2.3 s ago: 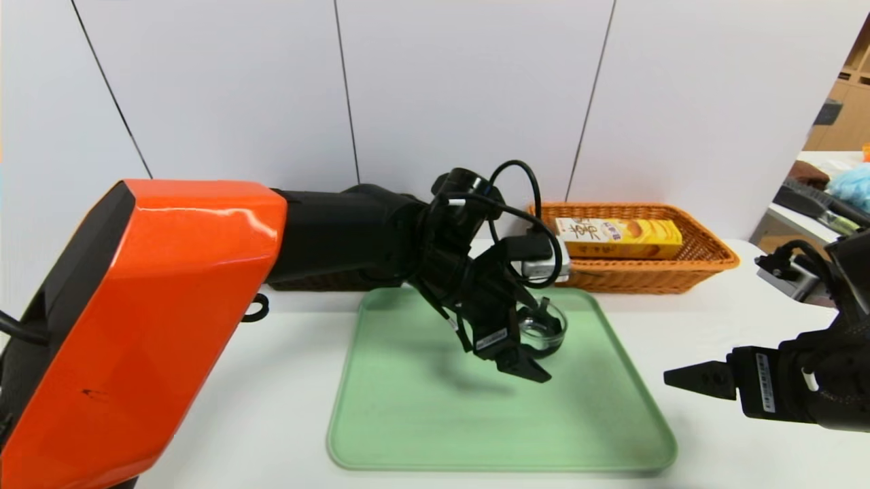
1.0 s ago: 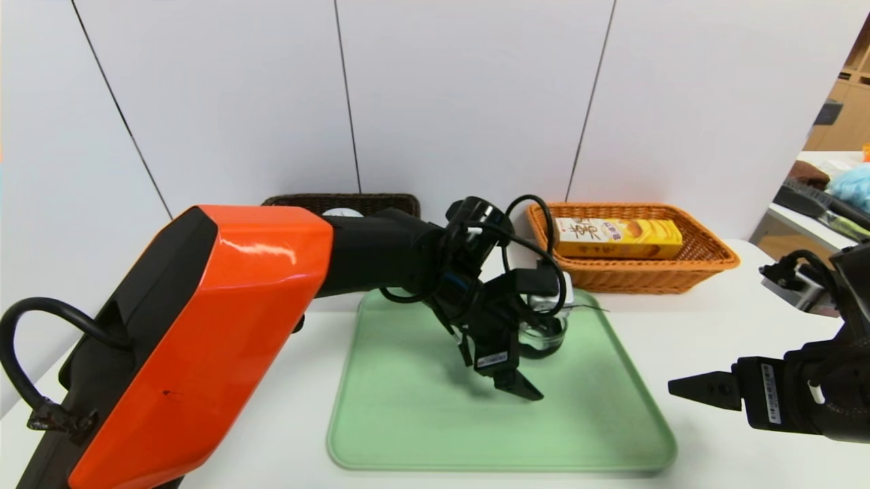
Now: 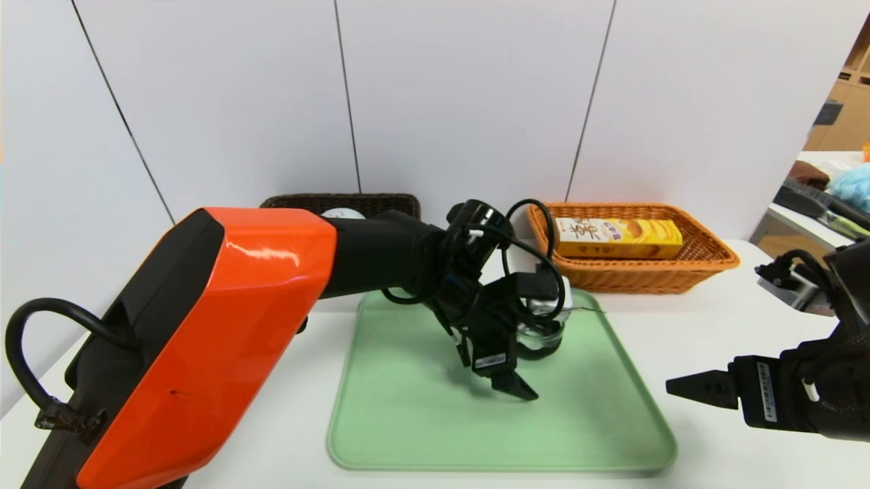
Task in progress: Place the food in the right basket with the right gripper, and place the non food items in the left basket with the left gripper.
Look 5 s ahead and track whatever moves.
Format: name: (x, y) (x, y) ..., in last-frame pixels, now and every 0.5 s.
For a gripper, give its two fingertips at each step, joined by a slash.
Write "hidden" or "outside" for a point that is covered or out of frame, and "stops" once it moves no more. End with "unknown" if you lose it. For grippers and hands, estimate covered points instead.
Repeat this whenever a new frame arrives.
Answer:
small clear glass bowl: (537, 331) (535, 331) (530, 326) (510, 293) (491, 260) (407, 209) (321, 199) (277, 218) (280, 229) (288, 237) (303, 244)
white round plastic timer: (341, 235) (341, 235) (341, 235) (341, 235) (341, 235) (341, 235) (341, 235) (341, 235) (342, 235) (349, 235) (363, 234)
robot's left gripper: (531, 324)/(537, 392) (532, 330)/(537, 382) (535, 351)/(535, 354) (536, 340)/(536, 342) (510, 285)/(511, 287) (430, 217)/(432, 219) (345, 202)/(347, 203) (303, 217)/(305, 218) (307, 226)/(308, 226) (310, 223)/(321, 226) (299, 211)/(333, 219)
robot's right gripper: (677, 385)/(764, 395) (677, 385)/(764, 395) (678, 385)/(765, 395) (678, 384)/(765, 394) (666, 360)/(748, 370) (641, 346)/(719, 355) (622, 347)/(698, 354) (613, 350)/(688, 355) stops

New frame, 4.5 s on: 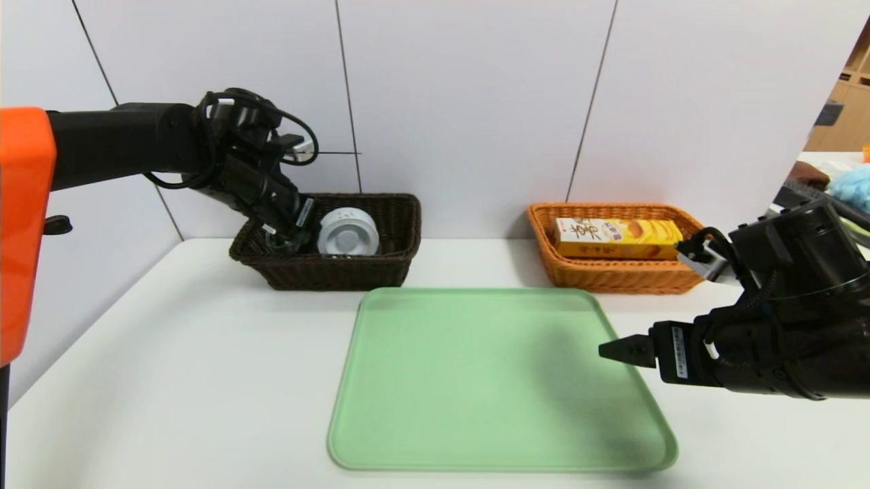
small clear glass bowl: (287, 236) (302, 244) (317, 251) stops
white round plastic timer: (348, 235) (362, 234) (377, 232) stops
robot's left gripper: (311, 224)/(320, 226) (300, 213)/(332, 221) (293, 206)/(338, 219) (264, 219)/(319, 238) (177, 267)/(241, 300) (95, 332)/(171, 382) (27, 388)/(115, 439) outside/(87, 484) (11, 482)/outside outside outside
robot's right gripper: (607, 348)/(681, 354) (607, 348)/(681, 354) (603, 333)/(676, 338) (624, 298)/(699, 300) (689, 284)/(767, 277) (805, 353)/outside outside outside outside stops

